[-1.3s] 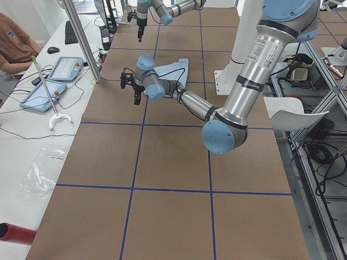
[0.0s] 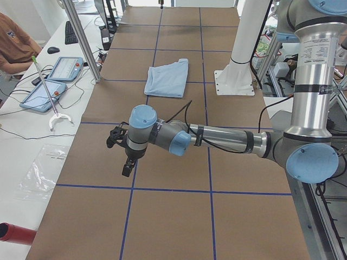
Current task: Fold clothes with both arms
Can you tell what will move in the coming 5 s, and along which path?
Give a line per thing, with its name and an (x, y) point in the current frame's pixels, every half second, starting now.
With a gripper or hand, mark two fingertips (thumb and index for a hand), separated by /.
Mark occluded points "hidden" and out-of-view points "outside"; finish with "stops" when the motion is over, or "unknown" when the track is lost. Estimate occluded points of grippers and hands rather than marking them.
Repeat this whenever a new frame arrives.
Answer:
human hand: outside outside outside outside outside outside outside outside (28, 51)/(30, 54) (29, 54)/(33, 58) (31, 57)/(36, 62)
robot's left gripper: (127, 174)/(135, 157) (132, 184)/(140, 166) (143, 196)/(148, 177) (151, 189)/(156, 170) (152, 190)/(157, 171) (151, 189)/(157, 170) (151, 188)/(157, 170) (152, 184)/(158, 165) (153, 181)/(158, 162) stops
robot's right gripper: (162, 10)/(160, 5) (165, 10)/(163, 6) (166, 9)/(165, 5) (167, 6)/(167, 2) (171, 6)/(172, 3) stops

